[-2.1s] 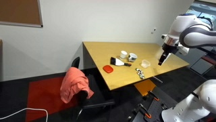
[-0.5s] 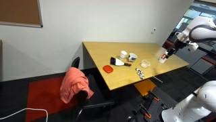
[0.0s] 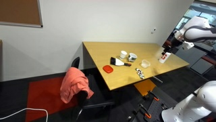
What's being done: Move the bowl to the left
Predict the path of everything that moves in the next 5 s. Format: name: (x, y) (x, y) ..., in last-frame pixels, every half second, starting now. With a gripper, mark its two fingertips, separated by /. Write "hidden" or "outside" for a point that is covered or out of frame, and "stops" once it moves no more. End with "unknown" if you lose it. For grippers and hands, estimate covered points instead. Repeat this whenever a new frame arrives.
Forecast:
gripper: (167, 52)/(163, 54) (160, 50)/(155, 52) (157, 52)/(152, 54) (156, 55)/(152, 57) (152, 54)/(149, 57) (149, 58)/(146, 60) (148, 60)/(145, 62) (146, 61)/(143, 63) (144, 63)/(142, 64) (143, 63)/(143, 63) (144, 62)/(144, 62)

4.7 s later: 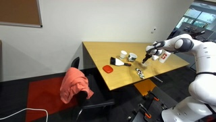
clear plastic bowl: (146, 63) (145, 59) (143, 55) (142, 52) (141, 52) (132, 51) (121, 50) (111, 49) (108, 52) (106, 55) (105, 58)
gripper: (143, 63)/(143, 63) (145, 60)/(144, 60) (142, 56)/(142, 57) (139, 54)/(139, 54) (140, 54)/(140, 55) (130, 48)/(130, 49) (118, 46)/(118, 46) (111, 51)/(111, 52) (111, 52)/(111, 53) (107, 59)/(107, 60) (105, 61)/(106, 62)

